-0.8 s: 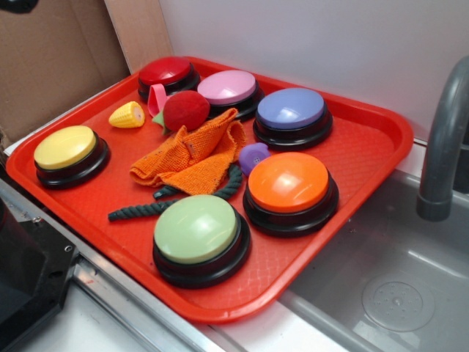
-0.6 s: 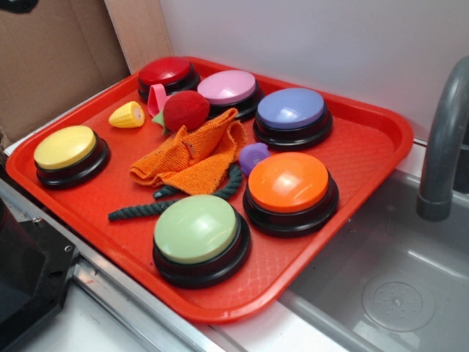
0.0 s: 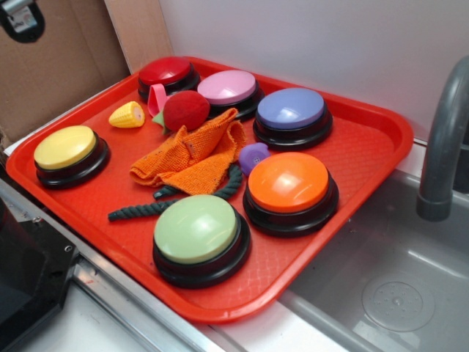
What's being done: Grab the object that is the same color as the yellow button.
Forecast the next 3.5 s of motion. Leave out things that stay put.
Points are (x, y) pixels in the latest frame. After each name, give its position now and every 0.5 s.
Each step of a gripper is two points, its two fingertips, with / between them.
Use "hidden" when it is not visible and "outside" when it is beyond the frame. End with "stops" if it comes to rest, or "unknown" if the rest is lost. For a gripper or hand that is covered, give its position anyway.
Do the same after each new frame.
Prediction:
yellow toy corn: (128, 116) (128, 116) (128, 116) (128, 116) (128, 116) (127, 114) (97, 88) (95, 40)
robot's right gripper: (24, 16)/(43, 34) (66, 47)/(69, 73) (107, 74)/(109, 103) (125, 104)/(133, 130) (130, 116)/(139, 138) (131, 118)/(138, 134) (102, 101)/(118, 110) (103, 49)/(129, 51)

